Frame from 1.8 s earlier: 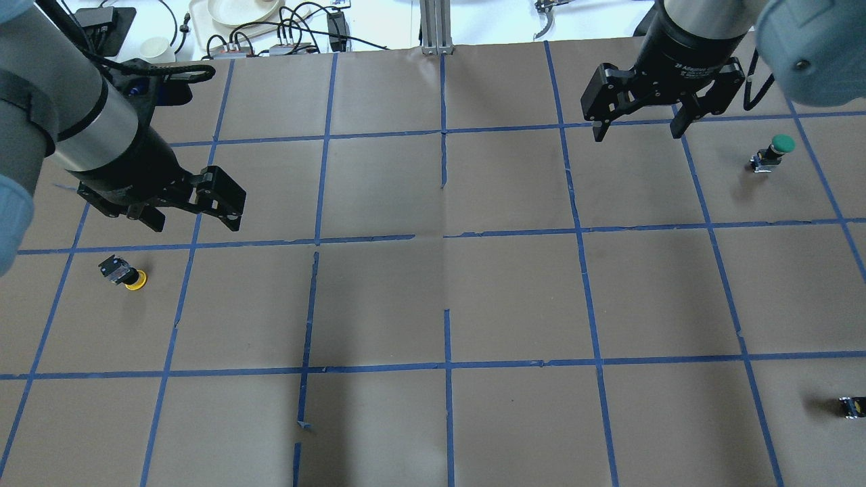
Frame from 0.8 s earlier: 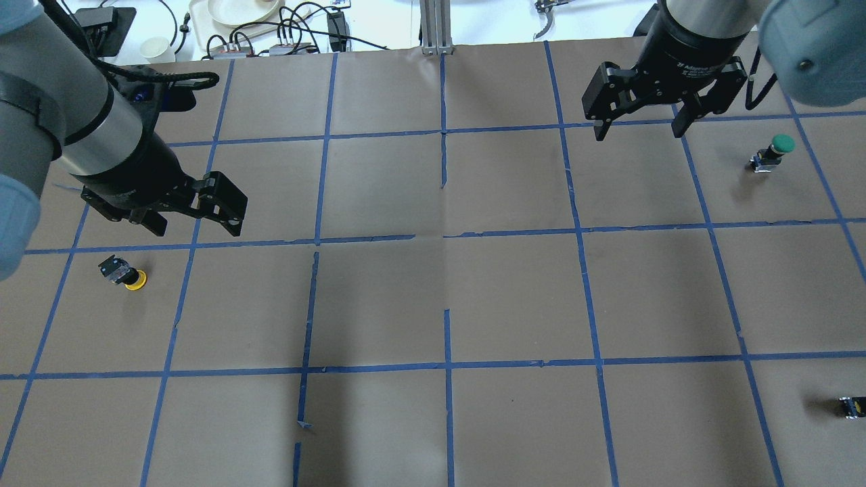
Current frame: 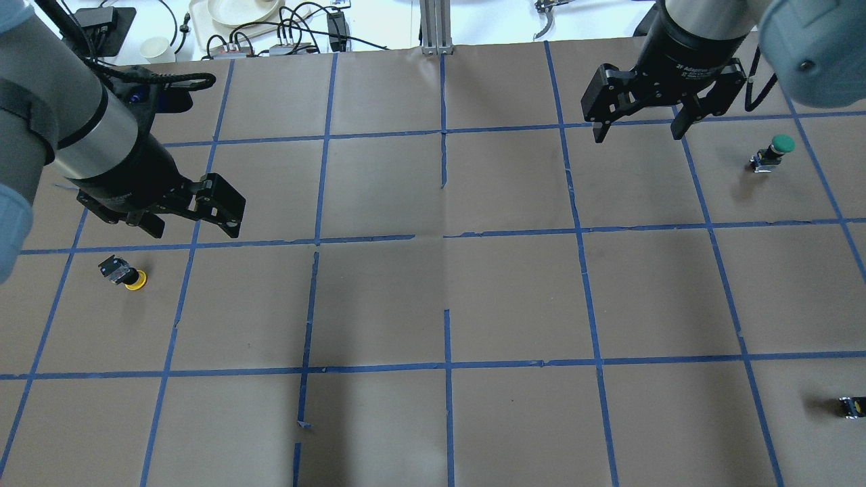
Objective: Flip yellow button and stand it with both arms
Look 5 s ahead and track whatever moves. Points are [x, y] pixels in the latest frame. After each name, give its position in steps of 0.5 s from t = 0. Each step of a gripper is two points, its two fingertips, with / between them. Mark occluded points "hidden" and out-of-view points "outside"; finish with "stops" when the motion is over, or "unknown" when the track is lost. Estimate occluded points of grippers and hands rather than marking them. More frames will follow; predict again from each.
yellow push button: [123, 273] [123, 273] [123, 273] [123, 273] [123, 273] [123, 273] [123, 273] [124, 274] [125, 276] [138, 267] [167, 241]
robot's left gripper: [163, 231]/[233, 232] [141, 225]/[208, 222] [100, 204]/[162, 205] [56, 200]/[106, 210] [31, 221]/[70, 239] [61, 241]/[94, 265] [81, 248]/[112, 275] [96, 248]/[123, 275] [100, 254]/[122, 278] [111, 267]/[121, 278] [123, 248]/[136, 253]

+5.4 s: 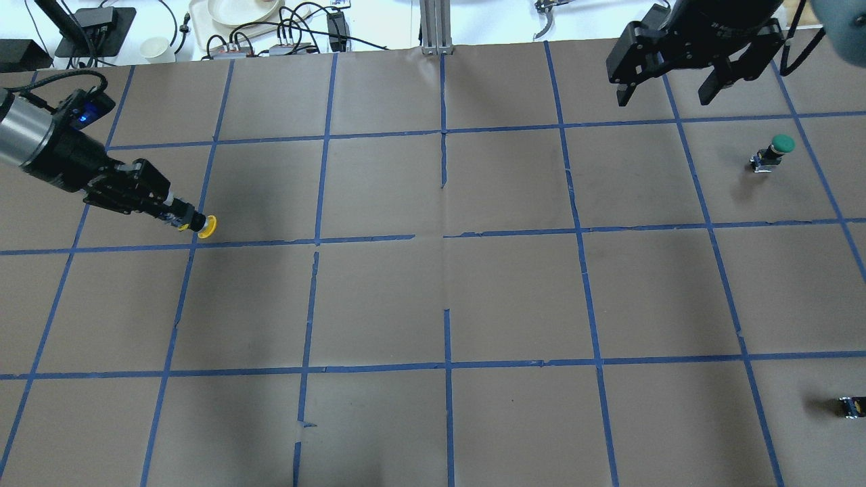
yellow push button: [191, 221] [283, 169] [364, 107] [439, 61] [467, 61] [476, 64] [476, 67] [476, 66] [476, 66] [477, 65] [525, 90]
robot's left gripper: [169, 218]/[181, 214] [268, 172]/[277, 157] [366, 106]/[367, 79] [435, 83]/[429, 52] [462, 80]/[453, 49] [470, 91]/[459, 62] [470, 93]/[459, 63] [469, 92]/[458, 62] [468, 91]/[457, 61] [468, 106]/[444, 40] [419, 127]/[403, 40]
robot's right gripper: [623, 103]/[699, 102] [664, 87]/[737, 103] [671, 75]/[714, 130] [634, 19]/[648, 100] [564, 15]/[573, 100] [497, 2]/[507, 93] [494, 7]/[503, 91] [489, 21]/[497, 84] [486, 33]/[491, 71] [487, 32]/[492, 70] [533, 52]/[541, 85]

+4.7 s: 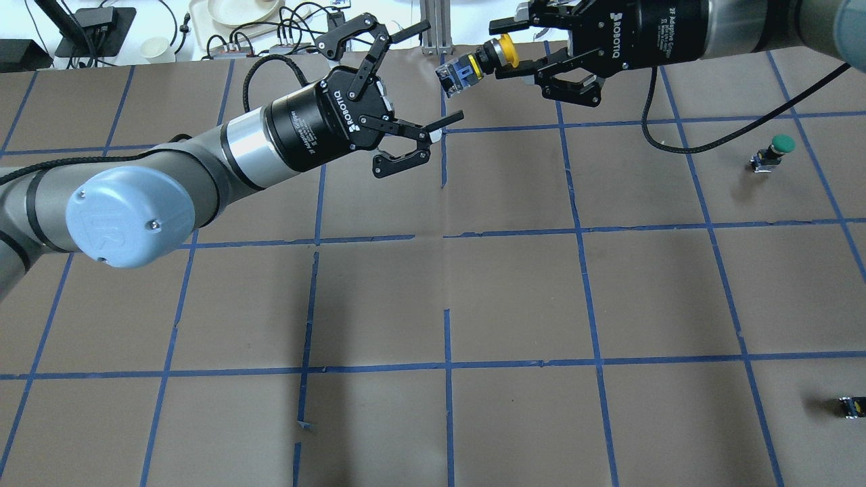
yellow push button: [478, 65] [562, 109] [645, 154] [718, 194] [753, 219] [788, 244] [802, 253] [809, 256] [810, 258] stops
robot's left gripper: [459, 109]/[429, 23] [383, 154]/[385, 77] [316, 181]/[346, 136] [231, 202]/[286, 185] [178, 203]/[246, 197] [167, 199]/[239, 190] [174, 209]/[245, 200] [190, 223]/[260, 217] stops
robot's right gripper: [493, 37]/[499, 74] [576, 77]/[588, 104] [656, 151]/[678, 160] [729, 184]/[751, 181] [789, 223]/[809, 217] [800, 243]/[818, 238] [805, 246]/[823, 241] [815, 250]/[834, 246] [816, 252]/[834, 248] [814, 252]/[850, 244] [837, 228]/outside

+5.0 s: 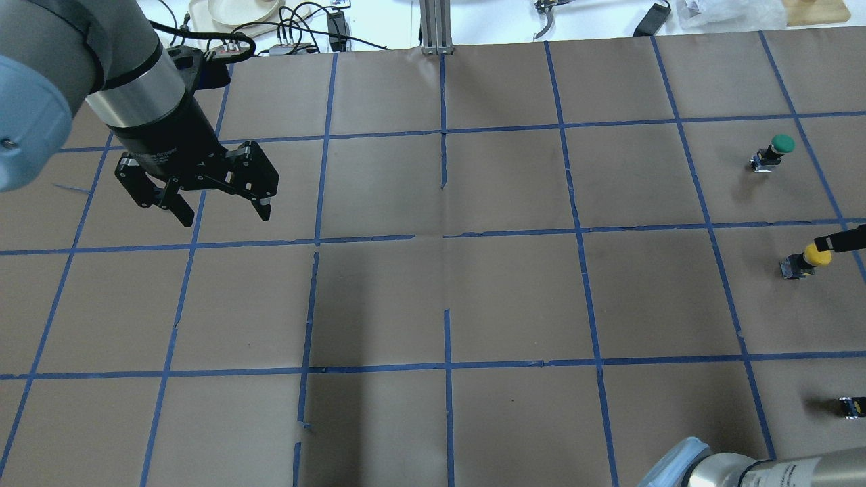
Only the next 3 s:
robot's right gripper: [836, 229]/outside outside [824, 123]/outside [680, 125]/[748, 101] [615, 130]/[690, 114] [600, 138]/[673, 129] [581, 141]/[652, 136]

